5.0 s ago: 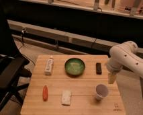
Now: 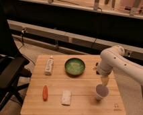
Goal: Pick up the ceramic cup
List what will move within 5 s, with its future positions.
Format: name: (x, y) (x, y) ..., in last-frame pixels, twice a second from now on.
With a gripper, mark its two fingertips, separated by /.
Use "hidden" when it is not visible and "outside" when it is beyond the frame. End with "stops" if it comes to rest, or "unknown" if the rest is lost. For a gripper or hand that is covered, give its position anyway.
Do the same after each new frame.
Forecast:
robot's right gripper: (104, 86)/(95, 71) (103, 86)/(95, 72) (103, 86)/(94, 72) (103, 87)/(94, 73) (103, 87)/(94, 73) (103, 87)/(94, 74) (103, 88)/(94, 74) (103, 87)/(94, 74) (102, 87)/(93, 74) (101, 87)/(93, 74) (101, 87)/(92, 74)

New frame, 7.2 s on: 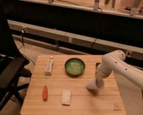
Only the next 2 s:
pale lavender cup: (95, 84) (96, 83) (95, 82) (95, 81) (96, 80)
robot's right gripper: (98, 79)/(97, 78) (97, 77)/(97, 76) (97, 76)/(96, 75) (97, 75)/(96, 74) (97, 74)/(96, 73)

